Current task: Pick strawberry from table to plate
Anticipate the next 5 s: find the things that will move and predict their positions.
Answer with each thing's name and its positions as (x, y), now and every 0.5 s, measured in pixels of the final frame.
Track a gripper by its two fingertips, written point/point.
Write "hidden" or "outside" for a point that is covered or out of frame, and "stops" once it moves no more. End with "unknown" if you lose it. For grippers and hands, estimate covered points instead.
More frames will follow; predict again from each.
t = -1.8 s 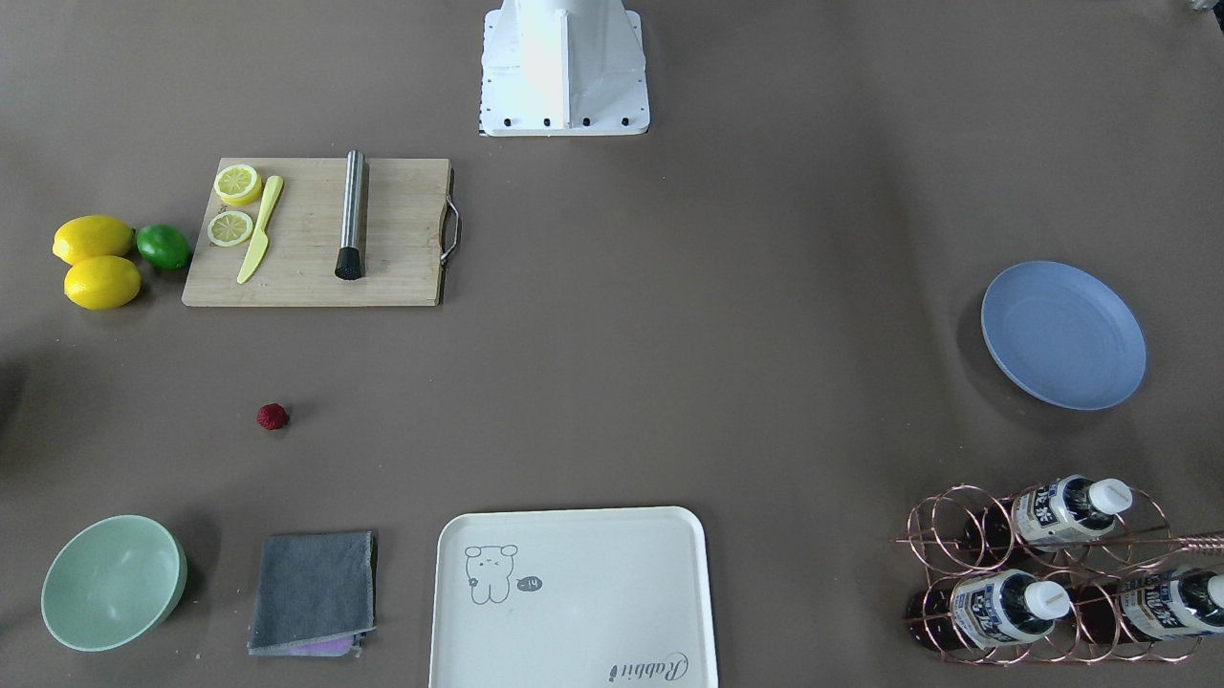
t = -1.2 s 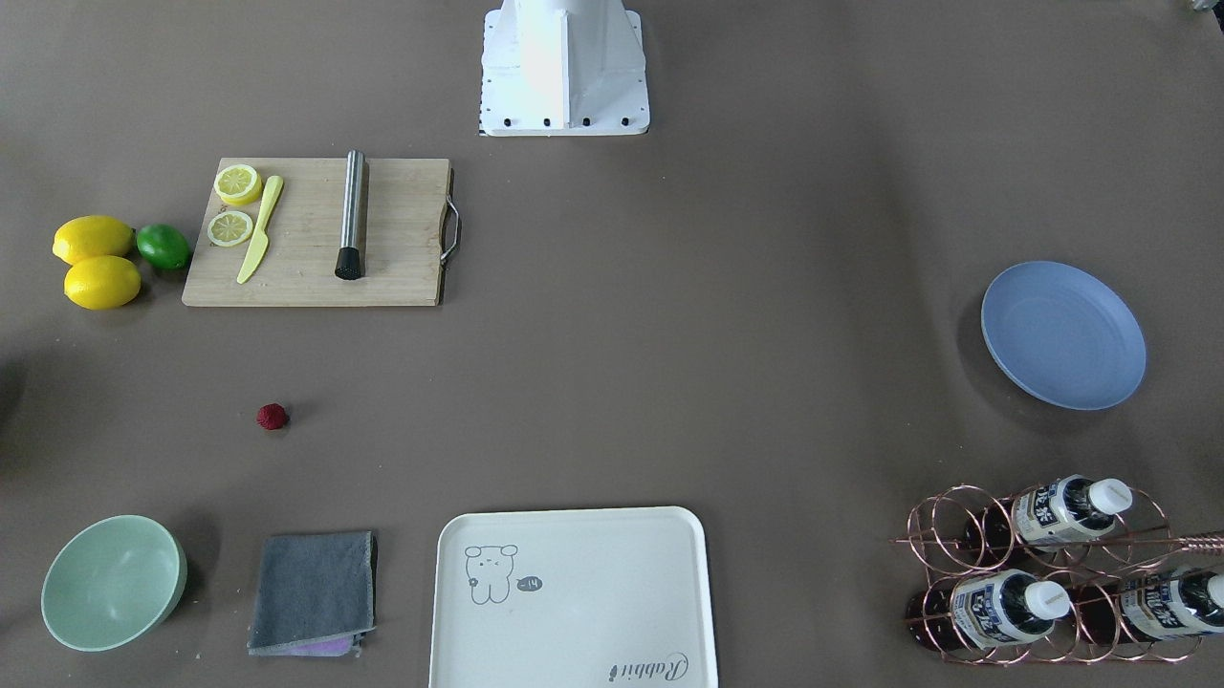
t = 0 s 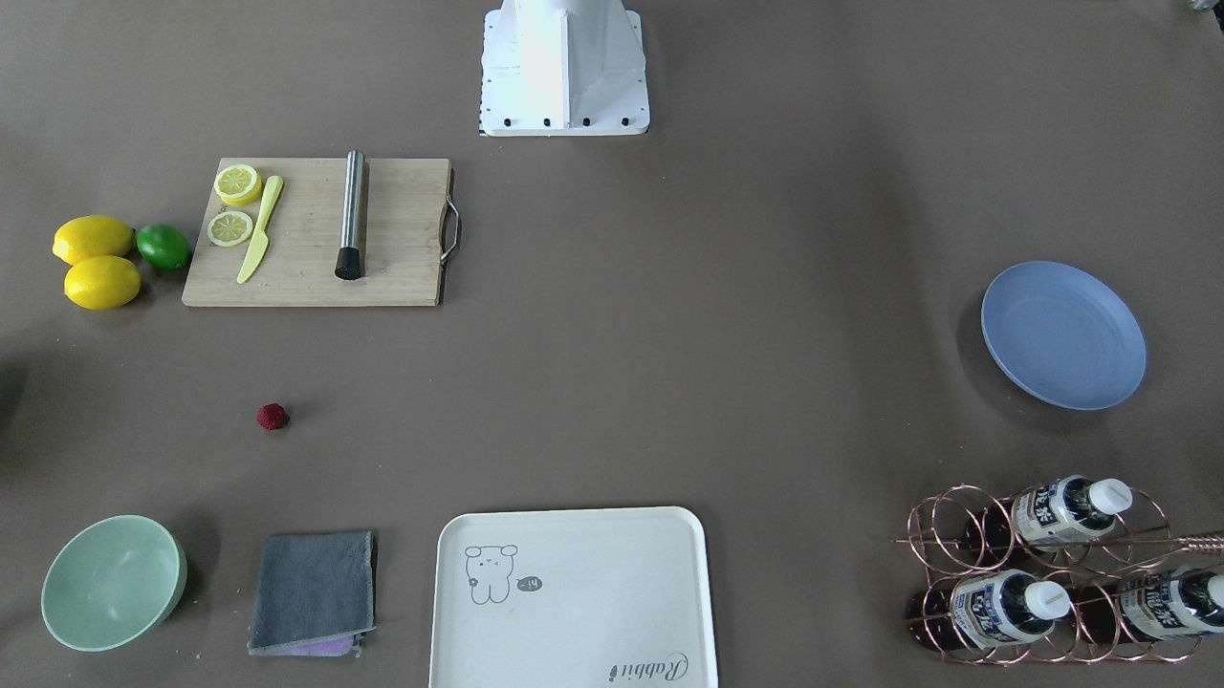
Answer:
blue plate: (1063, 334) (1063, 334) (1063, 334) (1063, 334) (1063, 334) (1063, 334) (1063, 334) (1063, 334) (1059, 333) (1050, 333) (959, 342)
left gripper: outside outside outside outside outside (15, 340)/(0, 348) (16, 341)/(0, 348) (17, 342)/(0, 350) (17, 343)/(0, 350) (18, 344)/(0, 350) (46, 350)/(0, 356)
right gripper: outside outside outside outside outside (1140, 336)/(1197, 350) (1129, 336)/(1181, 349) (1110, 336)/(1151, 348) (1114, 337)/(1137, 346) (1116, 338)/(1121, 344) (1030, 342)/(1035, 348)

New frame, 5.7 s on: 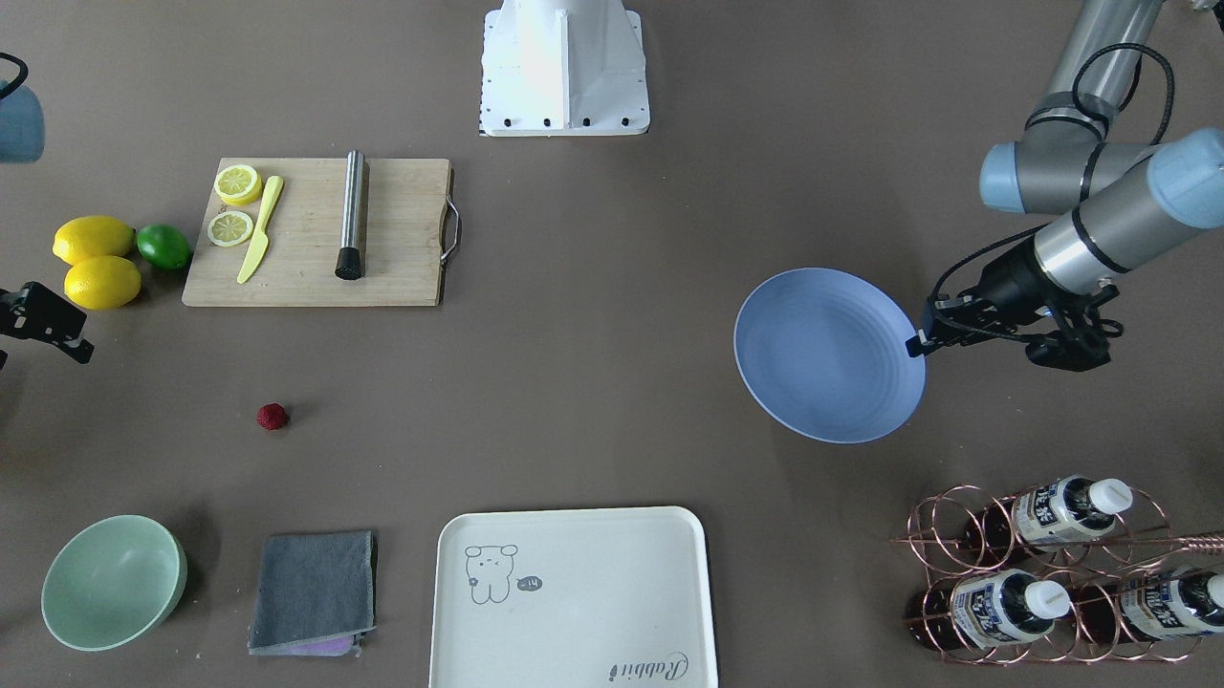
blue plate: (830, 355) (692, 358) (627, 354) (601, 346) (581, 340) stops
left gripper: (84, 359)/(0, 365) (119, 375)/(31, 379) (145, 380)/(56, 384) (165, 379)/(78, 384) (193, 380)/(108, 386) (248, 389)/(170, 394) (302, 398)/(232, 402) (302, 406)/(234, 410) (301, 412)/(238, 416) (298, 416)/(246, 419) (296, 418)/(254, 419)
right gripper: (908, 346)/(914, 354) (770, 346)/(778, 352) (700, 340)/(717, 346) (668, 330)/(699, 336) (678, 322)/(723, 329) (860, 317)/(916, 330) (1037, 312)/(1104, 331) outside outside outside outside

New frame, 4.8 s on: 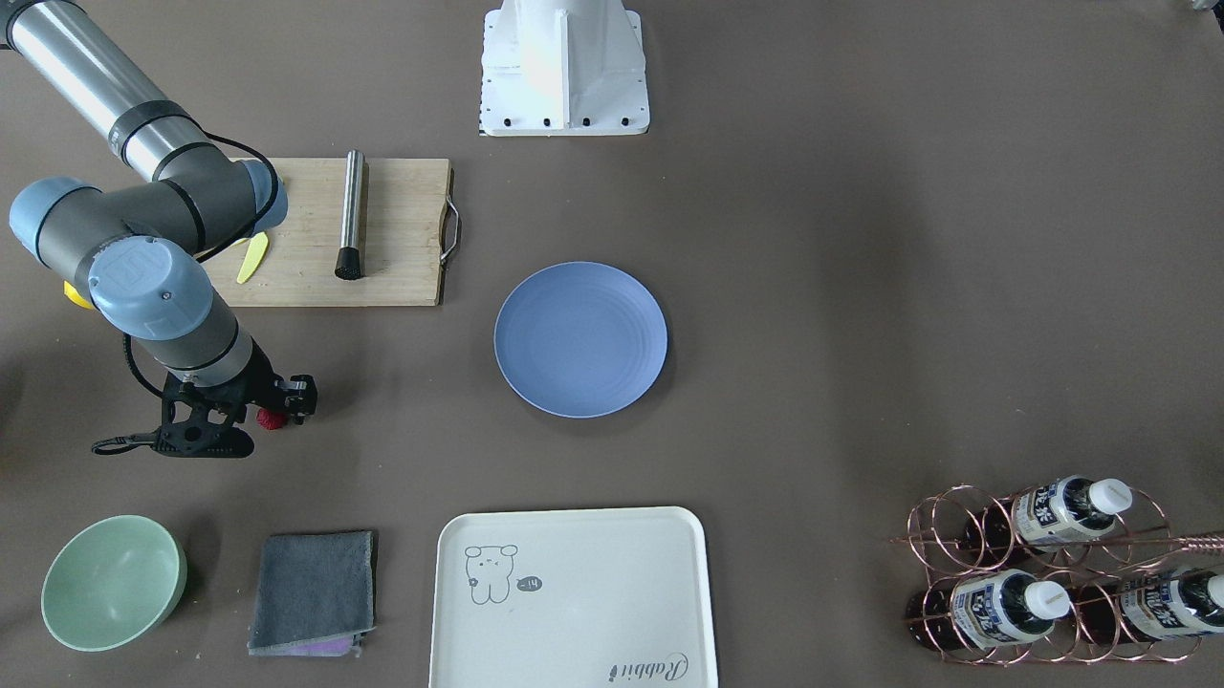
red strawberry: (272, 417) (276, 415) (290, 410) (401, 376) (513, 343) (580, 326) (575, 333) (571, 340) stops
left gripper: (296, 419)/(251, 420) (295, 417)/(258, 417) (305, 411)/(275, 411) (417, 378)/(387, 378) (528, 345)/(499, 345) (597, 327)/(565, 328) (598, 334)/(556, 335) (600, 340)/(547, 342) (591, 349)/(529, 351) (498, 364)/(427, 365) (250, 385)/(169, 386)

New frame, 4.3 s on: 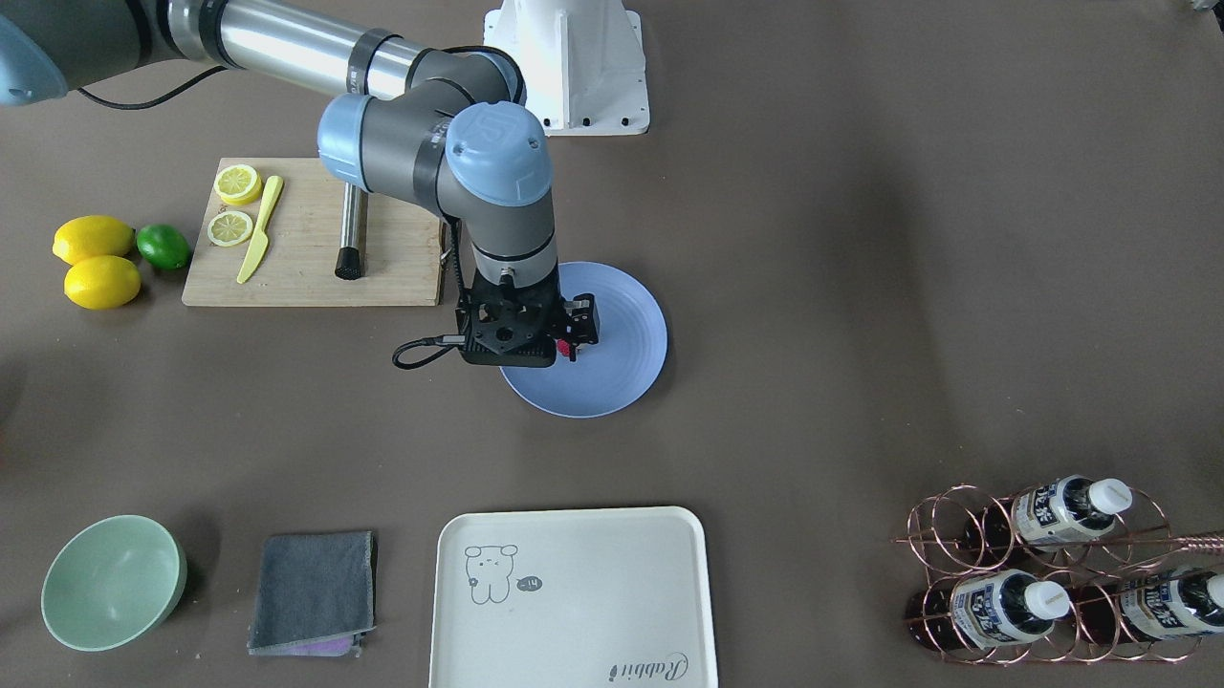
left gripper: (574, 357)/(507, 359) (326, 378)/(248, 379) (103, 398)/(15, 398) outside outside outside outside outside outside outside outside

